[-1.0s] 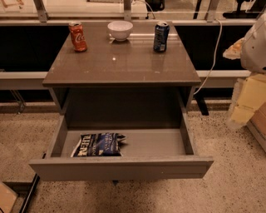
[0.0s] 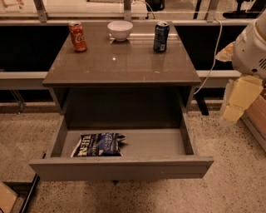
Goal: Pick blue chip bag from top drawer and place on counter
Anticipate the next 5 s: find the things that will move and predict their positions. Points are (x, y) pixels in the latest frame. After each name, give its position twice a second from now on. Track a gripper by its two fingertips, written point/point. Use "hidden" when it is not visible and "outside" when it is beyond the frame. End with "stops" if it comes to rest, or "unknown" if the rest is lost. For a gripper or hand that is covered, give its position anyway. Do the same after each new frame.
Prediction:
blue chip bag: (99, 146) (99, 146) (99, 146) (99, 146) (99, 146) (99, 146) (99, 146) (99, 146) (99, 146) (90, 144) (86, 144)
robot gripper: (225, 124)/(217, 57) (204, 126)/(198, 65) (183, 128)/(179, 73) (156, 130)/(153, 82) (145, 133)/(142, 87) (137, 137)/(132, 93) (125, 143)/(118, 100) (121, 146)/(110, 105) (118, 149)/(105, 111) (109, 150)/(101, 126) (105, 148)/(100, 134)

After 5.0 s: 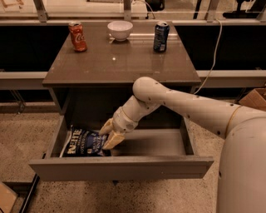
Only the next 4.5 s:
blue chip bag: (86, 144) (93, 143) (101, 136) (110, 121) (126, 92) (125, 64) (120, 48) (113, 49) (112, 50) (114, 58)
robot gripper: (105, 148)/(100, 134) (107, 139)/(105, 132) (114, 128)/(112, 123) (124, 112)/(123, 107) (140, 85)/(139, 79) (141, 57)/(141, 51) (135, 42)/(136, 37) (125, 43)/(126, 39) (124, 44)/(126, 40) (121, 52)/(125, 38)

